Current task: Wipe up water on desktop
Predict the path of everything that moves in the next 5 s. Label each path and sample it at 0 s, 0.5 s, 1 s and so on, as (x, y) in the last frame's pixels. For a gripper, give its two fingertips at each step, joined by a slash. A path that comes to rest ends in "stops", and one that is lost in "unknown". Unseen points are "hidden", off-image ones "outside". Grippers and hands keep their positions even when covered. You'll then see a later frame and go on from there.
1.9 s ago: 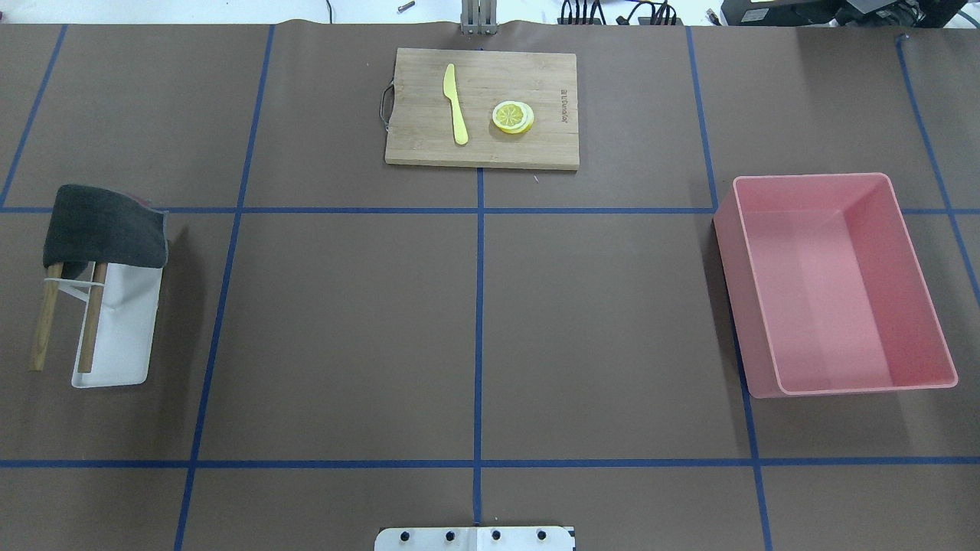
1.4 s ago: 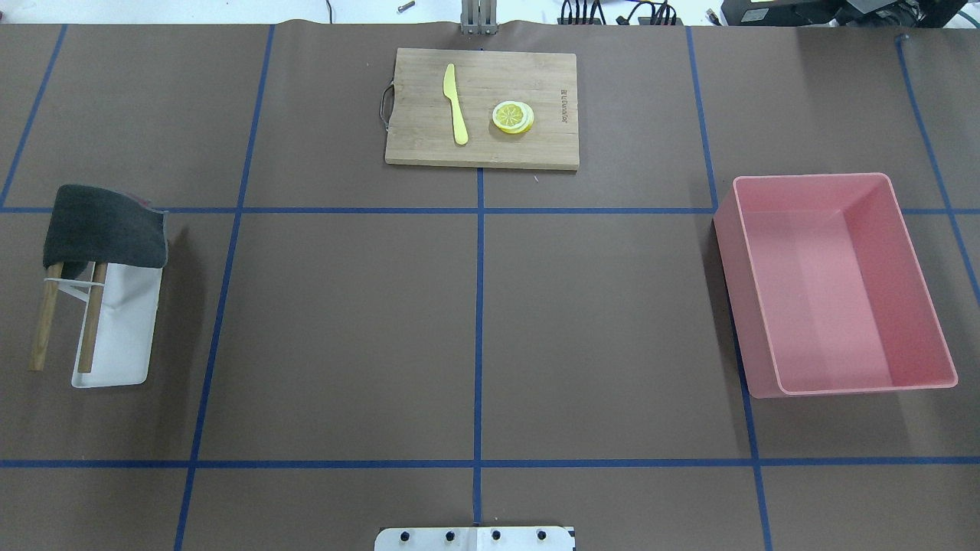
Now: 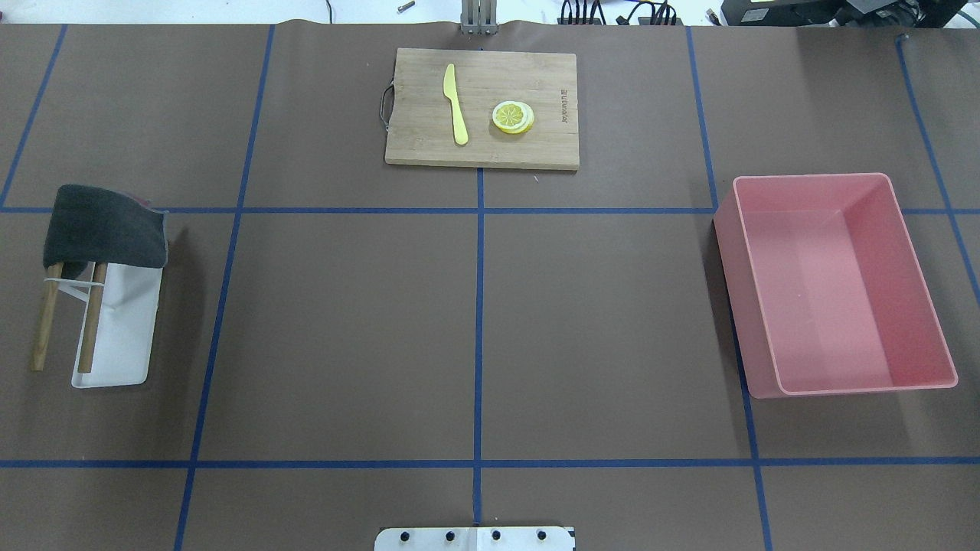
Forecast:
robot's left gripper: outside outside outside outside outside/(42, 186) (30, 200)/(70, 184) (35, 204)/(72, 189) (46, 208)/(76, 196) (51, 209)/(76, 199) (62, 207)/(72, 204) (68, 207)/(69, 206)

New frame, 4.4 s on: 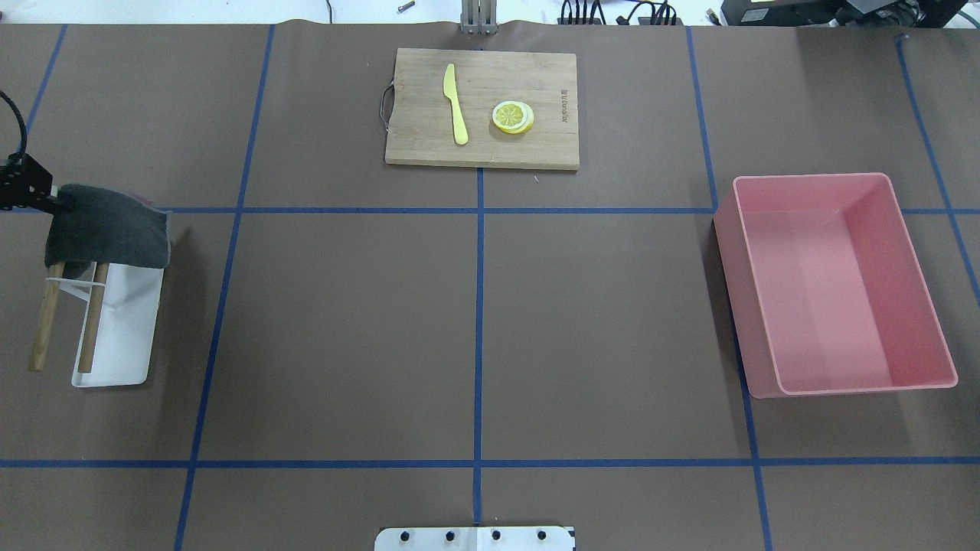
dark grey cloth: (107, 228) (95, 218) (83, 208) (66, 186) (51, 127) (152, 90) (281, 98) (338, 112) (401, 130) (460, 155) (489, 178)
robot's left gripper: (61, 207)/(72, 203) (67, 206)/(68, 205) (67, 199)/(68, 199) (18, 158)/(19, 157) (7, 82)/(7, 81) (141, 47)/(142, 45) (260, 55)/(261, 53) (314, 66)/(315, 64) (381, 85)/(382, 83) (451, 115)/(452, 114) (480, 137)/(481, 135)
robot's right gripper: outside outside outside outside outside (965, 146)/outside (812, 101)/(856, 83) (623, 137)/(675, 111) (521, 186)/(573, 150) (499, 204)/(546, 169) (494, 208)/(540, 173)

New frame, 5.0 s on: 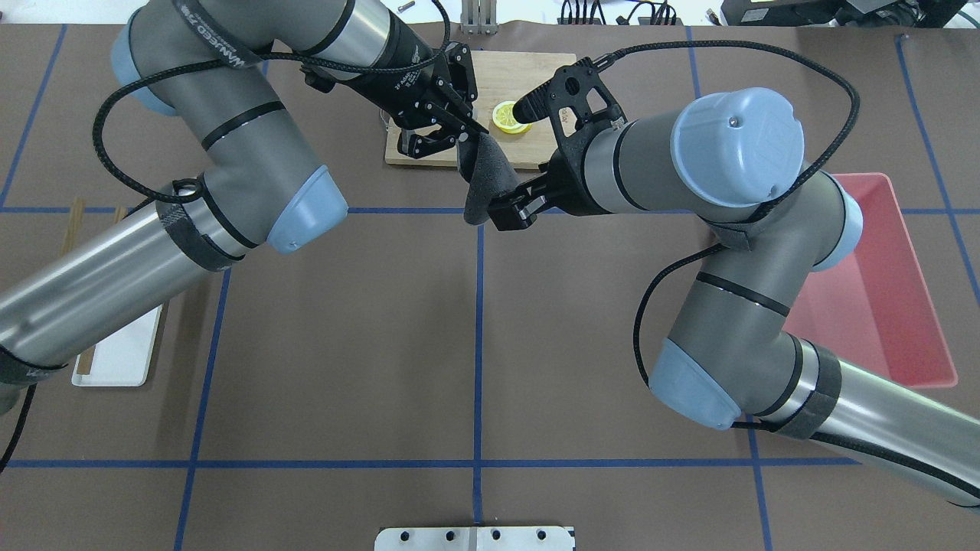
dark grey cloth: (488, 178) (494, 180) (492, 182) (491, 185) (494, 190) (507, 197) (548, 207) (589, 216) (613, 232) (594, 262) (574, 293)
robot's left gripper: (479, 136)/(480, 134) (485, 141)/(485, 139) (479, 142)/(480, 141) (478, 142)/(479, 140) (474, 147)/(480, 135) (426, 161)/(453, 112) (327, 150)/(371, 98) (217, 118)/(271, 98) (143, 104)/(204, 87) (117, 103)/(180, 90) (89, 98)/(152, 94)
robot's right gripper: (494, 208)/(540, 174) (499, 203)/(530, 180) (501, 201)/(527, 182) (508, 197)/(517, 192) (510, 198)/(512, 197) (515, 200)/(516, 199) (568, 193)/(569, 192) (632, 182)/(633, 181) (638, 225)/(639, 224) (614, 277)/(615, 276) (577, 321)/(577, 320)

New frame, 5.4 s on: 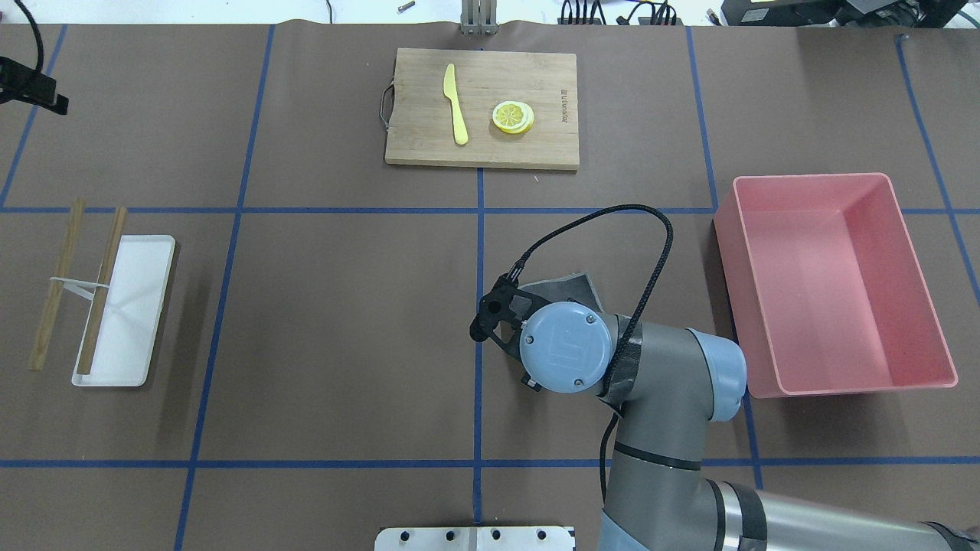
dark grey cloth: (559, 317) (518, 363) (509, 361) (547, 319) (584, 277) (620, 236) (608, 269) (591, 312) (580, 345) (593, 335) (616, 298)
robot's left gripper: outside/(58, 107) outside outside stops
robot's right gripper: (551, 345)/(552, 344) (517, 381)/(518, 380) (525, 359)/(526, 358) (568, 306)/(569, 305) (620, 256)/(621, 255) (656, 221)/(657, 220) (635, 248)/(636, 247) (615, 306)/(616, 305) (608, 357)/(609, 356) (628, 328)/(629, 328) (650, 284)/(651, 283)

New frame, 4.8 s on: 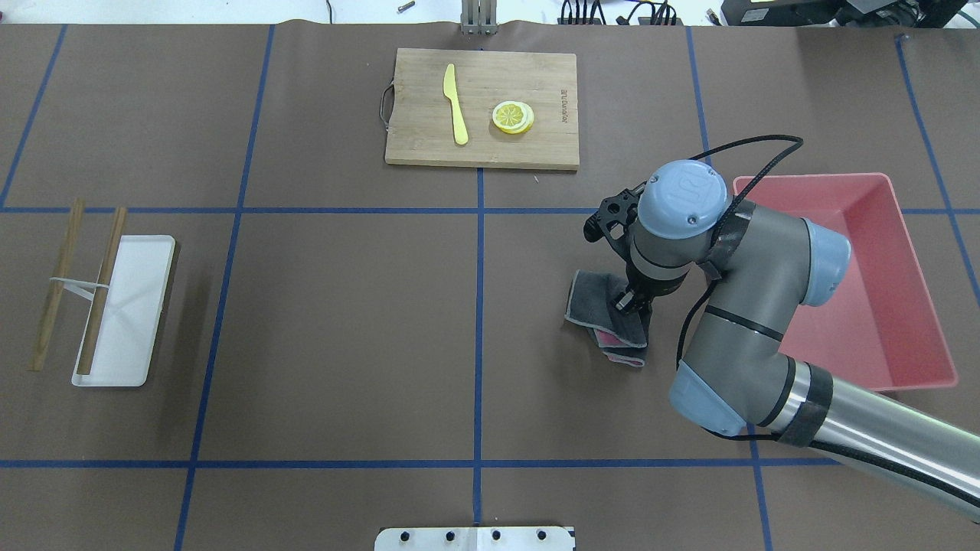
dark grey cloth: (609, 315) (622, 259) (633, 198) (719, 103) (854, 62) (851, 136) (821, 214) (791, 245) (778, 259) stops
robot's right gripper: (643, 301)/(644, 300) (662, 246)/(663, 245) (658, 188)/(659, 188) (726, 95)/(728, 94) (896, 38)/(897, 38) (883, 125)/(884, 125) (855, 202)/(856, 202) (839, 217)/(863, 210) (860, 212)/(913, 198) (969, 209)/outside outside

